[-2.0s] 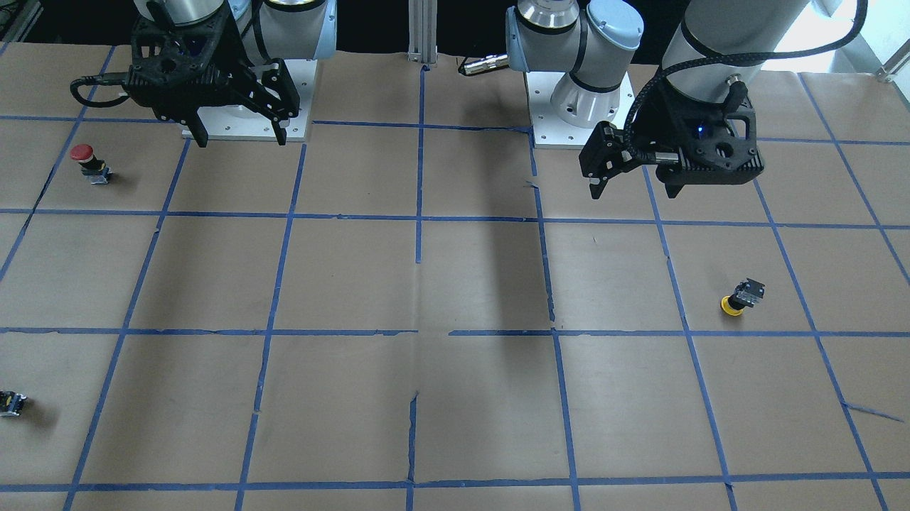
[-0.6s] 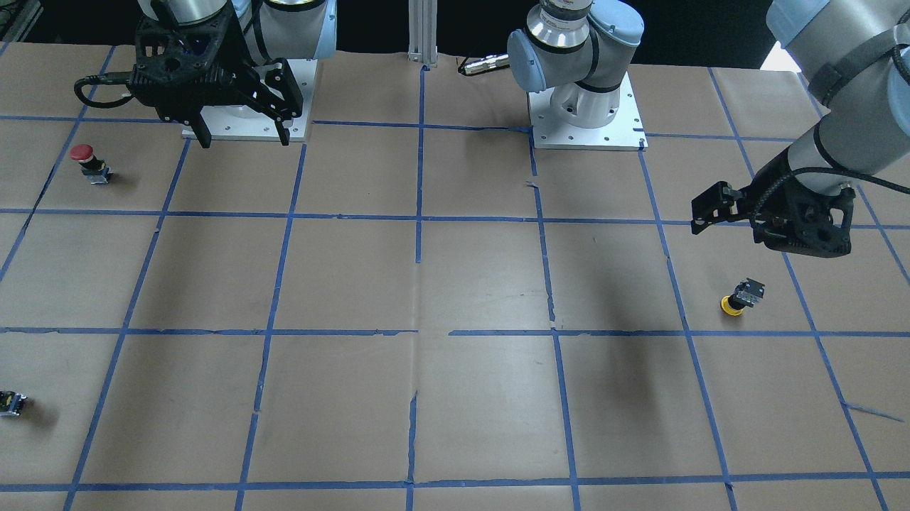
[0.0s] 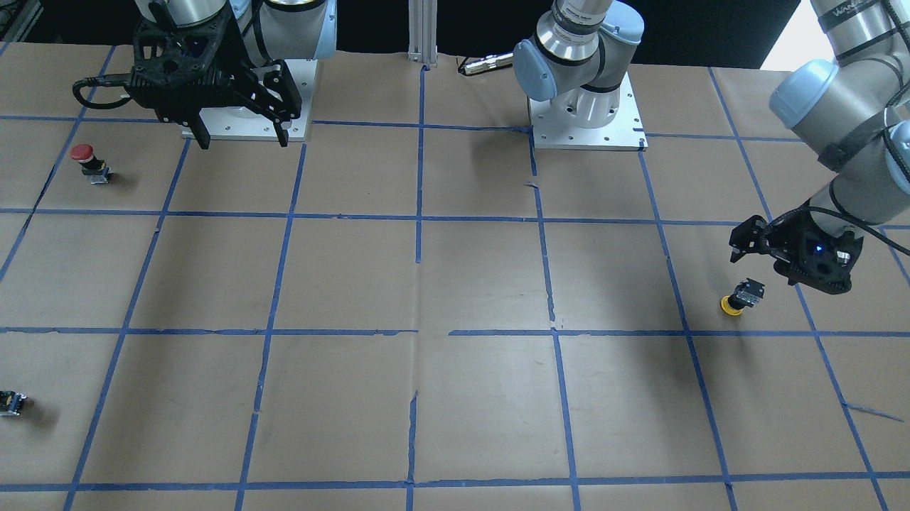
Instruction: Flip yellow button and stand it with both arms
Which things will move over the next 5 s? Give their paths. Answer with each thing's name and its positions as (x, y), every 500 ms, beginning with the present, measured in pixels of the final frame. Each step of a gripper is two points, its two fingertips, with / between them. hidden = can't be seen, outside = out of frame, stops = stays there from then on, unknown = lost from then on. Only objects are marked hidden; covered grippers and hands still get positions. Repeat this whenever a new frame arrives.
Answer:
yellow button: (742, 297) (742, 297) (742, 297) (720, 289) (667, 271) (614, 253) (525, 212) (436, 163) (382, 126) (369, 112) (356, 98)
robot's left gripper: (784, 277)/(731, 257) (780, 296)/(732, 273) (769, 309)/(729, 285) (757, 305)/(735, 292) (739, 288)/(721, 276) (639, 264)/(627, 250) (532, 216)/(527, 197) (444, 177)/(443, 152) (395, 143)/(396, 116) (377, 126)/(379, 97) (367, 114)/(368, 84)
robot's right gripper: (283, 144)/(213, 146) (282, 144)/(211, 146) (281, 146)/(210, 147) (280, 146)/(210, 147) (278, 145)/(207, 146) (243, 151)/(172, 149) (192, 160)/(125, 154) (199, 140)/(158, 144) (223, 91)/(227, 105) (242, 105)/(254, 110) (312, 97)/(315, 99)

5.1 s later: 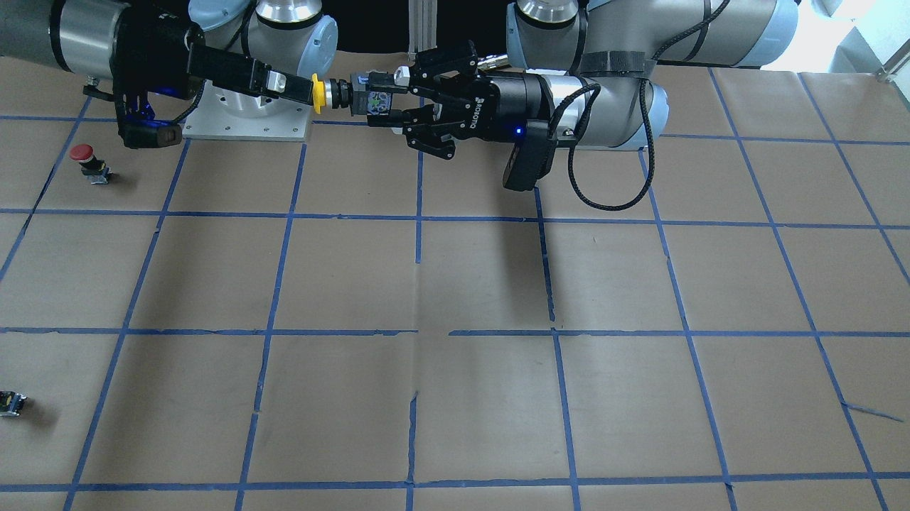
yellow button: (353, 94) (353, 94) (353, 94) (352, 94) (351, 96) (341, 103) (308, 127) (227, 179) (149, 217) (93, 241) (68, 248)
robot's left gripper: (366, 113)/(368, 83) (365, 110)/(368, 80) (365, 112)/(367, 81) (365, 113)/(368, 83) (366, 115)/(369, 82) (378, 113)/(384, 52) (408, 137)/(404, 85) (451, 187)/(425, 147) (524, 212)/(479, 186) (584, 215)/(530, 210) (635, 222)/(574, 228)
robot's right gripper: (315, 91)/(318, 95) (314, 84)/(317, 96) (315, 81)/(317, 96) (325, 88)/(326, 97) (325, 89)/(325, 97) (315, 95)/(313, 104) (271, 138)/(256, 147) (224, 175)/(200, 186) (158, 217)/(134, 232) (88, 223)/(71, 242) (57, 229)/(52, 249)

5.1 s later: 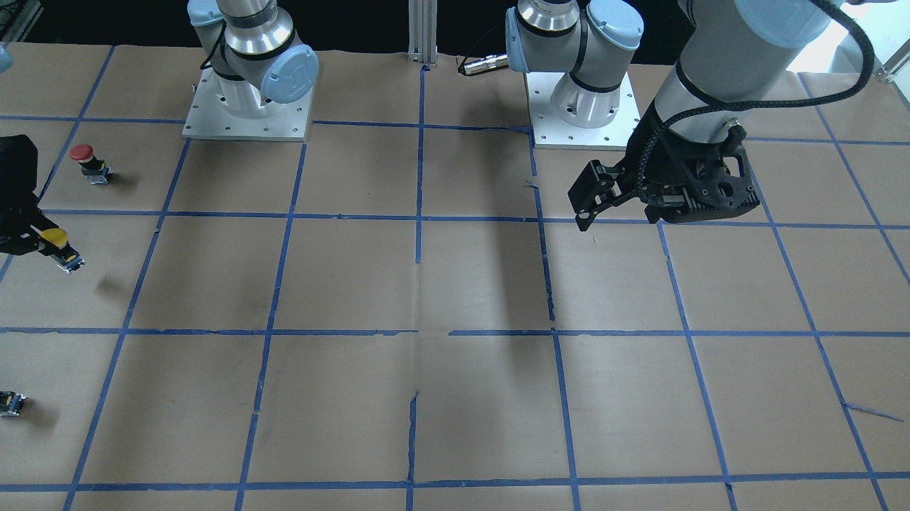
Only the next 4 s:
robot's left gripper: (643, 219)/(581, 226) (665, 216)/(601, 228) (645, 216)/(580, 224) (646, 202)/(580, 198) (651, 197)/(583, 190) stops
robot's right gripper: (58, 231)/(56, 250) (48, 228)/(58, 243) (35, 235)/(45, 250) (42, 236)/(52, 252) (10, 226)/(27, 265) (17, 205)/(34, 252) (120, 165)/(117, 223) (238, 151)/(201, 209) (259, 142)/(188, 177)

